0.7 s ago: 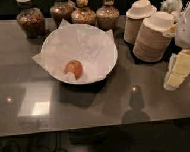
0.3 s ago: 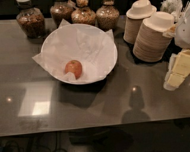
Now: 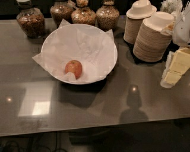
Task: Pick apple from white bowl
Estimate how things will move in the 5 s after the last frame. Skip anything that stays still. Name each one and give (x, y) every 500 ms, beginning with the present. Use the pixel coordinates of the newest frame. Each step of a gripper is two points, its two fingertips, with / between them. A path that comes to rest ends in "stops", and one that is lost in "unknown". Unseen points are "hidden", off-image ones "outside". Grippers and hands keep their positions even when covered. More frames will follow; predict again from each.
robot gripper: (161, 33)/(166, 86) (133, 27)/(141, 78) (114, 23)/(126, 72) (103, 24)/(116, 69) (94, 31)/(104, 68) (85, 38)/(94, 68) (80, 42)/(90, 70) (74, 45)/(86, 72) (69, 47)/(83, 73) (67, 49)/(83, 75) (68, 51)/(85, 76)

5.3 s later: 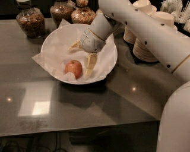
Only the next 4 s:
red apple: (74, 69) (74, 69) (74, 69) (73, 69) (73, 69) (74, 68) (78, 61) (83, 52) (88, 42)
robot gripper: (69, 51)/(86, 77) (67, 54)/(86, 78) (64, 56)/(84, 80) (65, 60)/(79, 78) (66, 62)/(77, 78) (68, 61)/(78, 78) (72, 53)/(81, 72) (77, 42)/(85, 63) (82, 31)/(90, 54)

